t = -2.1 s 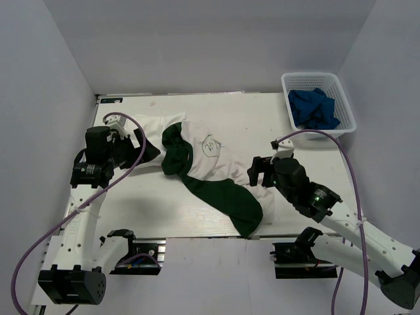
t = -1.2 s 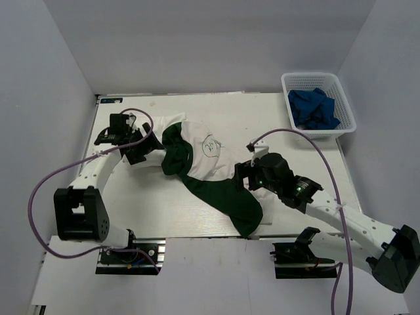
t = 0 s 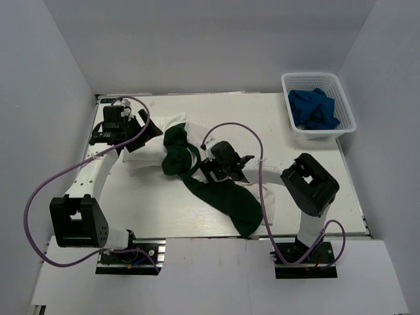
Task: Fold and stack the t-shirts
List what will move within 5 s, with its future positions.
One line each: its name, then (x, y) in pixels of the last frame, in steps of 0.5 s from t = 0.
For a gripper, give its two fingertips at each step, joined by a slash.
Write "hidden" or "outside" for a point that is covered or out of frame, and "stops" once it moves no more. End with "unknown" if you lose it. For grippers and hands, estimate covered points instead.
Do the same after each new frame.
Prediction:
white Charlie Brown t-shirt with green sleeves: (218, 175) (232, 184) (245, 192) (245, 192) (245, 192) (245, 192) (245, 192) (245, 192) (246, 187) (235, 152) (210, 91)
stack of folded white t-shirts: (157, 142) (158, 141) (158, 141) (145, 133) (121, 115) (116, 111) stops
robot's left gripper: (145, 143)/(162, 133) (145, 142)/(161, 131) (144, 147)/(160, 138) (126, 135)/(143, 128) (101, 117)/(119, 112) (102, 106)/(120, 100) (162, 117)/(180, 113) (175, 172)/(193, 170) (189, 167)/(189, 167) (176, 63)/(176, 63) (119, 85)/(119, 85)
robot's right gripper: (207, 177)/(222, 166) (239, 186)/(258, 181) (230, 161)/(251, 155) (234, 159)/(254, 153) (232, 147)/(252, 141) (223, 145)/(242, 139) (246, 171)/(266, 172) (259, 202)/(280, 202) (264, 209)/(265, 209) (275, 101)/(275, 101) (285, 100)/(287, 99)

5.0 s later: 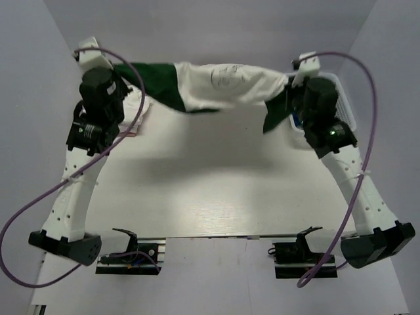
white Charlie Brown t-shirt with green sleeves: (210, 89) (211, 148) (210, 151) (211, 150) (215, 154) (223, 168) (228, 164) (228, 164) (224, 162) (218, 161) (218, 161)
robot's left gripper: (116, 75)/(116, 75) (129, 190)/(149, 178) (162, 180)/(180, 171) (165, 178)/(182, 169) (168, 151)/(186, 144) (193, 112)/(208, 106) (183, 117)/(200, 110) (193, 163)/(210, 157) (169, 158)/(187, 151) (159, 155)/(179, 148) (150, 174)/(159, 168)
robot's right gripper: (288, 90)/(290, 89) (266, 176)/(287, 174) (255, 159)/(274, 158) (238, 138)/(256, 136) (239, 178)/(256, 178) (201, 216)/(212, 206) (224, 172)/(242, 168) (258, 171)/(277, 174) (255, 185)/(273, 190) (246, 172)/(264, 175) (249, 176)/(268, 178)

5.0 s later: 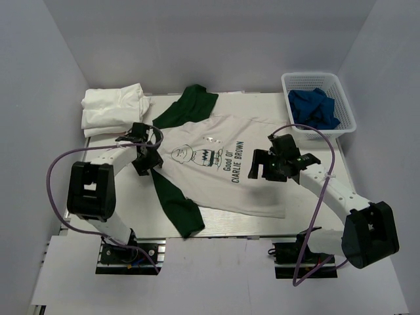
white Charlie Brown t-shirt with green sleeves: (218, 161) (220, 160) (226, 158) (225, 159) (225, 160) (224, 161) (218, 164) (215, 172) stops
robot's left gripper: (148, 173)/(160, 167) (164, 149)/(164, 149) (209, 163)/(229, 163) (167, 171)/(189, 166) (149, 194)/(168, 185) (151, 200)/(151, 200) (154, 216)/(154, 216) (157, 236)/(166, 227) (158, 186)/(178, 176) (170, 152)/(170, 152) (142, 156)/(142, 156)
robot's right gripper: (249, 176)/(268, 178) (252, 184)/(271, 186) (255, 186)/(274, 188) (255, 188)/(274, 190) (256, 190)/(275, 192) (255, 190)/(274, 192) (255, 186)/(275, 189) (260, 181)/(279, 187) (259, 168)/(278, 172) (243, 153)/(260, 151) (255, 152)/(273, 154)

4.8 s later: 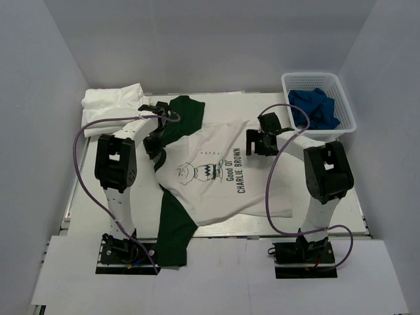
white Charlie Brown t-shirt with green sleeves: (213, 174) (215, 172) (219, 171) (222, 168) (222, 162) (221, 160) (221, 160) (221, 161) (218, 168) (217, 171) (216, 167)
robot's left gripper: (151, 159)/(151, 159) (126, 153)/(144, 148) (135, 171)/(154, 163) (150, 154)/(155, 151) (157, 129)/(157, 129) (146, 151)/(164, 143) (155, 163)/(168, 156) (165, 162)/(165, 162) (152, 192)/(152, 192) (144, 180)/(163, 168) (160, 148)/(177, 141)
robot's right gripper: (248, 154)/(266, 154) (264, 150)/(283, 153) (268, 150)/(287, 155) (275, 150)/(293, 156) (275, 151)/(294, 156) (275, 151)/(293, 156) (274, 153)/(292, 158) (274, 154)/(292, 159) (273, 156)/(291, 162) (273, 157)/(291, 162) (268, 150)/(287, 153)

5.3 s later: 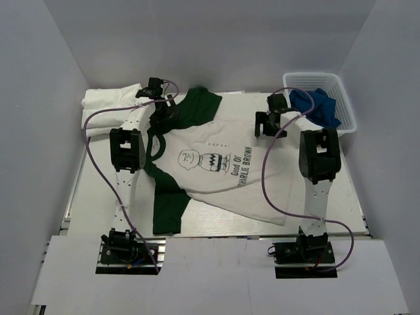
white Charlie Brown t-shirt with green sleeves: (215, 163) (211, 155) (211, 155) (213, 152) (216, 145) (216, 145) (216, 146) (215, 149) (214, 156) (215, 163) (215, 163)
robot's left gripper: (160, 127)/(177, 120) (164, 112)/(178, 104) (175, 135)/(191, 129) (188, 153)/(204, 147) (185, 158)/(202, 153) (156, 214)/(175, 204) (169, 215)/(169, 215) (172, 216)/(172, 216) (160, 242)/(178, 226) (160, 220)/(179, 207) (133, 171)/(152, 157)
robot's right gripper: (258, 137)/(276, 137) (251, 122)/(268, 121) (250, 153)/(269, 153) (255, 166)/(274, 169) (258, 153)/(277, 156) (268, 181)/(286, 188) (270, 184)/(287, 193) (284, 186)/(284, 186) (283, 189)/(302, 198) (248, 188)/(266, 186) (191, 237)/(193, 214)

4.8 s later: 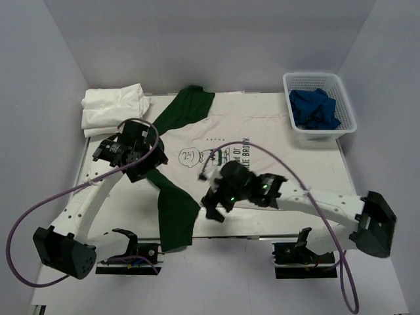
white Charlie Brown t-shirt with green sleeves: (215, 163) (215, 163) (215, 163) (218, 156) (218, 155) (218, 155) (218, 155) (218, 155) (218, 163) stops
robot's left gripper: (145, 176)/(165, 163) (128, 176)/(146, 162) (123, 180)/(142, 166) (135, 174)/(155, 163) (166, 208)/(178, 197) (176, 208)/(186, 197) (185, 197)/(187, 196) (180, 188)/(180, 188) (145, 220)/(158, 215) (157, 196)/(177, 188) (168, 174)/(187, 168)
robot's right gripper: (206, 215)/(215, 197) (186, 240)/(184, 218) (179, 226)/(179, 226) (193, 188)/(193, 188) (204, 186)/(204, 186) (209, 185)/(209, 185) (210, 185)/(210, 185) (213, 196)/(213, 196) (219, 231)/(227, 214) (223, 205)/(237, 191) (238, 177)/(256, 174)

